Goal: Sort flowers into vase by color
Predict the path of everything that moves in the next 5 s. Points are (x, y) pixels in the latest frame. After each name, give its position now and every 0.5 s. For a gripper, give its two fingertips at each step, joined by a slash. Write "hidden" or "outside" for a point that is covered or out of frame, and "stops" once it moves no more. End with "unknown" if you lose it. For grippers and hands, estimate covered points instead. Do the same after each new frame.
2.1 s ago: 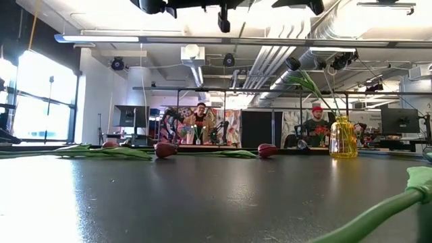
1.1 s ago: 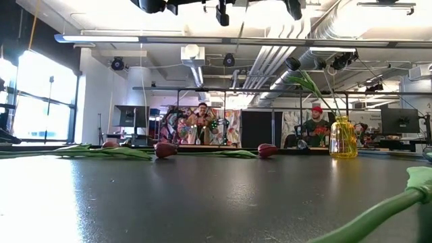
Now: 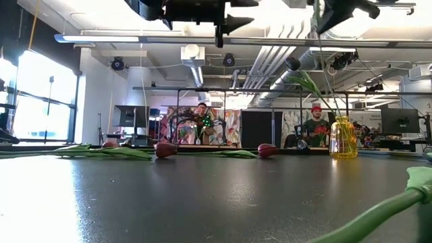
dark purple tulip: (317, 19) (329, 27) (339, 37) (344, 49) (347, 59) (349, 49) (346, 47) (340, 62) (333, 79) (326, 88) (322, 90)
left gripper: (255, 20)/(259, 4) (248, 32)/(252, 19) (240, 46)/(244, 35) (232, 60)/(237, 51) (227, 70)/(233, 63) (224, 74)/(229, 67) (222, 77)/(227, 70) (217, 84)/(222, 76) (207, 94)/(213, 86) (188, 95)/(195, 88) (152, 91)/(161, 84)
right gripper: (319, 34)/(317, 31) (330, 34)/(328, 31) (339, 37)/(337, 35) (344, 49)/(342, 48) (348, 63)/(345, 61) (350, 51)/(348, 50) (347, 49)/(344, 48) (341, 62)/(338, 61) (341, 59)/(333, 57) (336, 40)/(324, 35) (320, 23)/(310, 12)

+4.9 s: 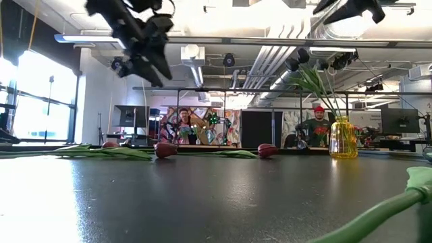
red tulip: (234, 153) (234, 153) (234, 153) (234, 153) (234, 153) (232, 153) (227, 152) (230, 102) (239, 21) (223, 1) hidden
left gripper: (163, 86)/(171, 79) (109, 111)/(120, 106) (126, 124)/(133, 124) (161, 136)/(166, 134) (196, 148)/(200, 144) (203, 155)/(205, 153) (200, 155)/(202, 154) (210, 107)/(212, 105) (243, 22)/(250, 19) outside outside
right gripper: (323, 24)/(313, 14) (309, 19)/(301, 7) (296, 17)/(285, 3) (293, 46)/(280, 32) (290, 75)/(275, 60) (285, 85)/(268, 71) (284, 88)/(268, 74) (288, 61)/(274, 48) outside outside outside

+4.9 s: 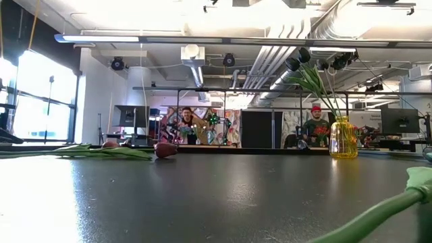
red tulip: hidden hidden (265, 4) (268, 5) (270, 5) (270, 5) hidden (204, 5) (182, 13) hidden hidden
left gripper: outside outside outside outside outside outside outside (203, 0)/(204, 0) (181, 2)/(183, 1) outside outside

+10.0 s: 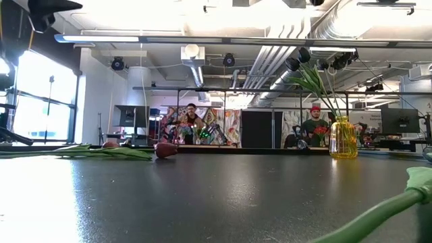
red tulip: (69, 149) (69, 149) (69, 149) (69, 149) (71, 149) (79, 147) (105, 121) (122, 70) (113, 19) (83, 5) (52, 6)
left gripper: (83, 6)/(80, 0) (84, 8)/(81, 0) (102, 63)/(109, 55) (102, 120)/(113, 119) (99, 149)/(108, 149) (110, 146)/(115, 146) (136, 113)/(140, 112) (147, 52)/(152, 50) outside outside outside

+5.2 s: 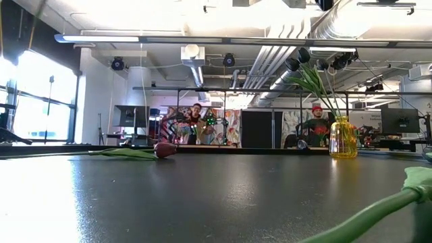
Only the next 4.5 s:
red tulip: (41, 7) hidden hidden hidden hidden hidden hidden (27, 19) (77, 77) (127, 136)

